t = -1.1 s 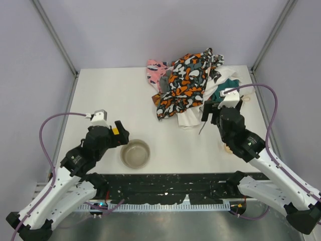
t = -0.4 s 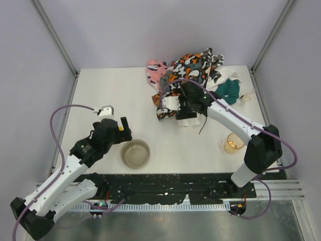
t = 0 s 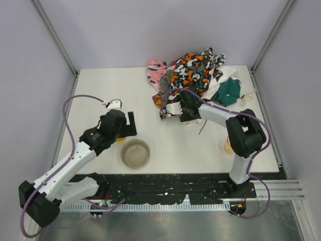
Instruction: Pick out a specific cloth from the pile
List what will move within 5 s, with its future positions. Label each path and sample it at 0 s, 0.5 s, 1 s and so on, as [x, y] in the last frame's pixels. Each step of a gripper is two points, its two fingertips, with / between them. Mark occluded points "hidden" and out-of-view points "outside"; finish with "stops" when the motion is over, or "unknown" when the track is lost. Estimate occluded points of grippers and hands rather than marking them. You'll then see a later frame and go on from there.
grey drawstring cloth: [176, 86] [176, 85] [180, 88] [179, 88] [179, 88] [177, 87] [158, 76] [126, 67] [143, 78] [168, 104] [171, 143]
black, orange and white camouflage cloth: [190, 79] [202, 65] [223, 52] [219, 56] [218, 58] [215, 59] [212, 60] [213, 60] [208, 62] stops
orange and red patterned cloth: [178, 88] [182, 85] [188, 81] [188, 81] [187, 82] [186, 83] [182, 86] [178, 88] stops
white cloth: [211, 90] [219, 76] [220, 76] [220, 76] [220, 76] [221, 76] [222, 76] [221, 77] [218, 78] [216, 79] [216, 79]
teal cloth: [227, 91] [229, 85] [232, 83] [232, 83] [232, 84] [232, 84] [231, 85] [231, 86] [229, 86] stops
left gripper: [131, 112]/[121, 113] [139, 97]/[129, 99] [161, 69]/[154, 72] [176, 88]/[170, 94] [174, 91]/[171, 95] [172, 88]/[170, 91] [156, 56]/[154, 59] [133, 18]/[130, 21] [142, 37]/[139, 40] [166, 77]/[164, 80] [189, 121]/[185, 124]
right gripper: [180, 119]/[179, 112] [189, 94]/[190, 90] [217, 62]/[221, 61] [208, 74]/[211, 71] [206, 75]/[209, 72] [201, 76]/[204, 73] [192, 78]/[195, 75] [187, 79]/[190, 76] [198, 80]/[204, 78] [212, 89]/[221, 91] [218, 107]/[228, 110]

